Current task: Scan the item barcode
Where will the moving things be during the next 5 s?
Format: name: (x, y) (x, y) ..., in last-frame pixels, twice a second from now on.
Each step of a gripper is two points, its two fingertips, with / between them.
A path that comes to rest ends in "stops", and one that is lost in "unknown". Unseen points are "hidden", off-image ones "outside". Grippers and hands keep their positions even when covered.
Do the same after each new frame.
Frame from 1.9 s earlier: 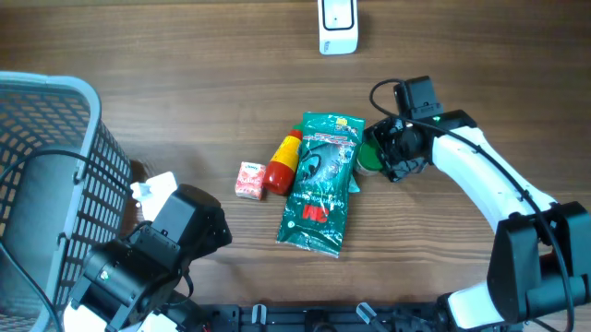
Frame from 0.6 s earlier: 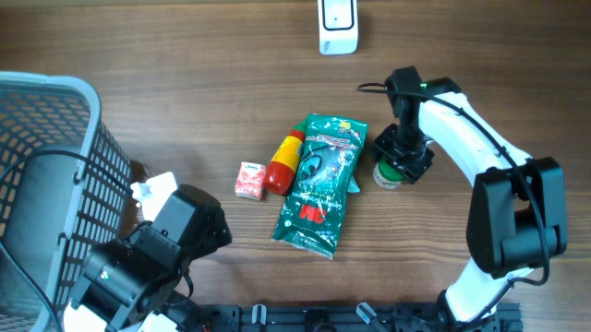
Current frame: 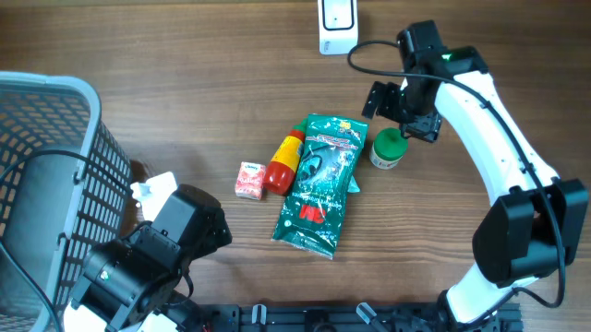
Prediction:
small jar with green lid: (388, 148) (386, 152) (391, 174) (395, 196) (395, 142) (384, 81) (346, 21) (340, 9) hidden hidden hidden
robot's right gripper: (370, 114)/(412, 132) (372, 144)/(405, 161) (368, 160)/(392, 174) (368, 180)/(396, 191) (367, 143)/(395, 157) (361, 64)/(392, 66) outside (342, 4)/outside outside outside (385, 126)/(416, 143)

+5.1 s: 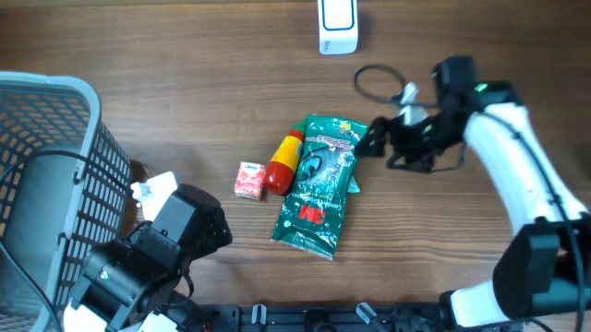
green 3M glove packet: (320, 185) (321, 188) (321, 191) (327, 192) (371, 148) (387, 132) (423, 134) (452, 125) (430, 100) (379, 83) (346, 74)
robot's right gripper: (354, 154)/(385, 166) (317, 187)/(338, 198) (332, 195)/(333, 196) (349, 190)/(349, 191) (383, 149)/(383, 149) (404, 134)/(404, 135) (411, 141)/(411, 142) (461, 129)/(461, 130) (473, 94)/(472, 95) (364, 115)/(364, 115) (338, 57)/(339, 58)

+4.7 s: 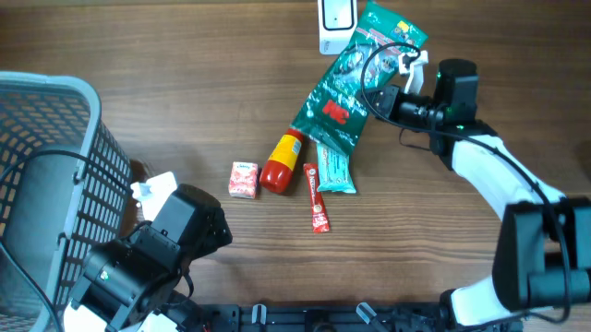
green 3M glove packet: (358, 79) (337, 70) (316, 61) (406, 79) (497, 96) (551, 107) stops
small teal wipes packet: (335, 167) (335, 167) (335, 167) (335, 167) (335, 167) (335, 167) (336, 167) (337, 169) (316, 154) (305, 143) (322, 126)
robot's right gripper: (358, 95)/(358, 95) (336, 68)/(337, 68) (322, 69)/(322, 69) (470, 71)/(470, 72) (556, 84)/(576, 122) (414, 66)/(444, 83) (311, 161)/(339, 155) (326, 165)/(344, 162) (313, 150)/(314, 150) (303, 135)/(304, 136) (321, 142)/(321, 142)

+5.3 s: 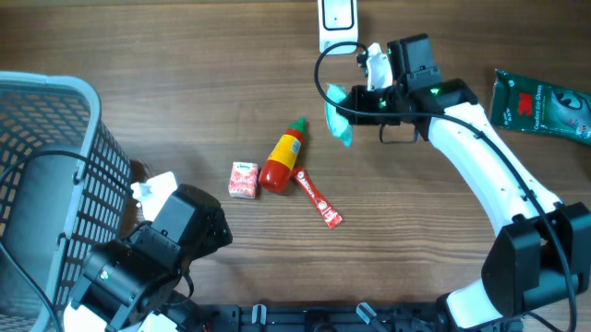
small teal wipes packet: (339, 114) hidden hidden hidden (563, 146) (564, 146) (564, 146) (564, 146) (564, 146) (564, 146) hidden
red sauce bottle with yellow label and green cap: (284, 157) (284, 157) (284, 157) (284, 157) (284, 157) (284, 157) (284, 157) (285, 158) hidden (362, 120) (362, 120)
red Nescafe stick sachet: (318, 197) (318, 197) (318, 197) (318, 197) (318, 197) (318, 197) (318, 198) (315, 200) (305, 198) stops
robot's right gripper: (339, 106)/(340, 106) (329, 28)/(330, 28) outside (536, 70)/(537, 71) (554, 79)/(584, 116) (298, 130)/(337, 145) (282, 116)/(314, 129) (292, 131)/(307, 136) (368, 84)/(385, 92) (336, 103)/(377, 120) (403, 81)/(419, 122)

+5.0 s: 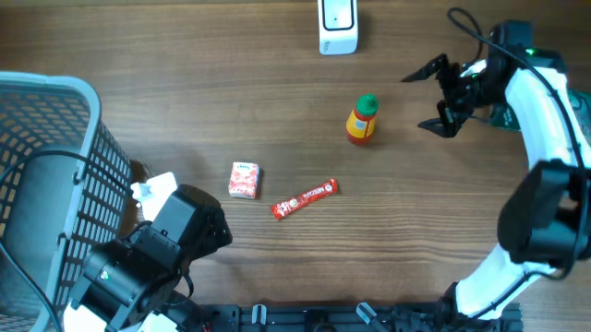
red sauce bottle with yellow label and green cap: (362, 120) (362, 124) (376, 139) (395, 162) (383, 121) (380, 44) (403, 22) (478, 67) (565, 143) (567, 160) (568, 174)
robot's right gripper: (403, 81)/(419, 122) (355, 104)/(364, 146) (353, 123)/(361, 146) (387, 162)/(400, 182) (403, 148)/(409, 168) outside/(384, 10) outside/(358, 18) (588, 83)/outside (564, 109)/outside (434, 57)/(470, 85) (288, 180)/(313, 204)

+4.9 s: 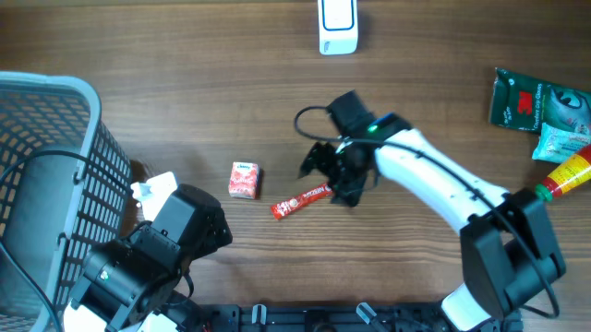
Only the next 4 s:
red Nescafe stick sachet: (305, 198) (307, 200) (281, 165) (274, 159) (285, 154) (322, 115) hidden (556, 85) hidden
robot's right gripper: (300, 176)/(330, 199) (304, 195)/(311, 204) (279, 166)/(279, 166) (274, 162)/(274, 162) (282, 154)/(282, 154) (316, 57)/(316, 57) outside outside (513, 35)/(540, 65)

